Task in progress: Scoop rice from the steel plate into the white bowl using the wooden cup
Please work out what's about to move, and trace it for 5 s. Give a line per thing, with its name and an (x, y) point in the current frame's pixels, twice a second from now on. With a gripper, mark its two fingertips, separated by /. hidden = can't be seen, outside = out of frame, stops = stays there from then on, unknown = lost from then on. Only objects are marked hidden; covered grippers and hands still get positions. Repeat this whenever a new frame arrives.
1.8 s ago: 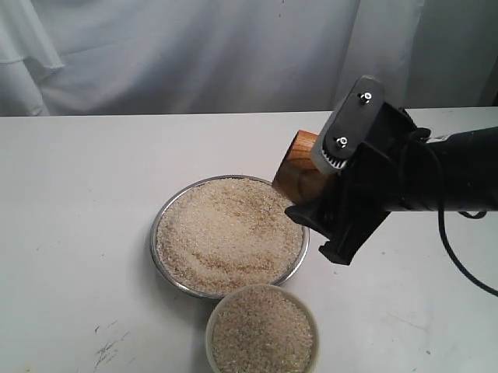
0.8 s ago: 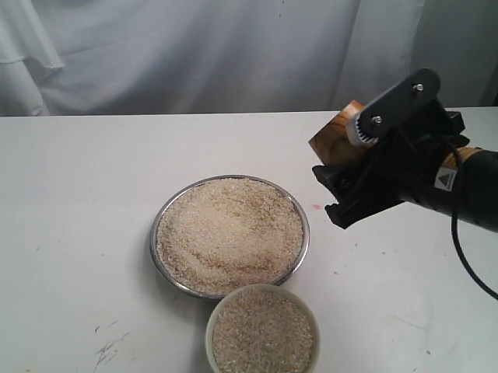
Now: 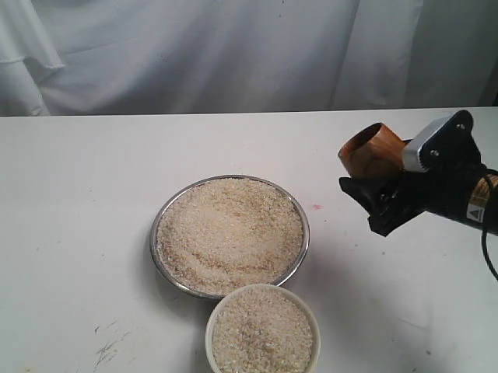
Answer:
wooden cup: (373, 155) (366, 183) (353, 207) (344, 217) (338, 219) (334, 221) stops
robot's right gripper: (346, 182)/(381, 149) (337, 209)/(359, 177) (330, 239)/(341, 206) (326, 246)/(334, 214) (321, 248)/(328, 215) (314, 252)/(320, 218) (311, 254)/(317, 220) (310, 249)/(318, 219) (311, 241)/(319, 213) (311, 242)/(321, 213) (313, 225)/(324, 196)

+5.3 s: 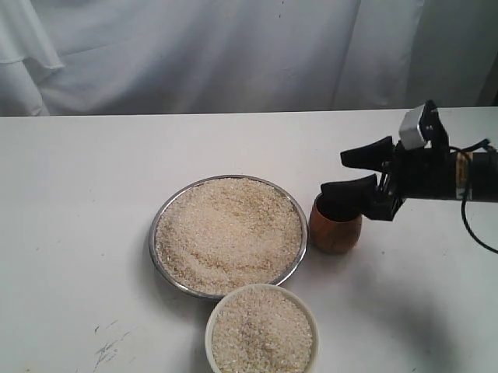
robot's right gripper: (324, 189)/(342, 159) (417, 93)/(419, 92) (488, 97)/(488, 97) (496, 100)/(496, 100) outside outside outside outside outside stops

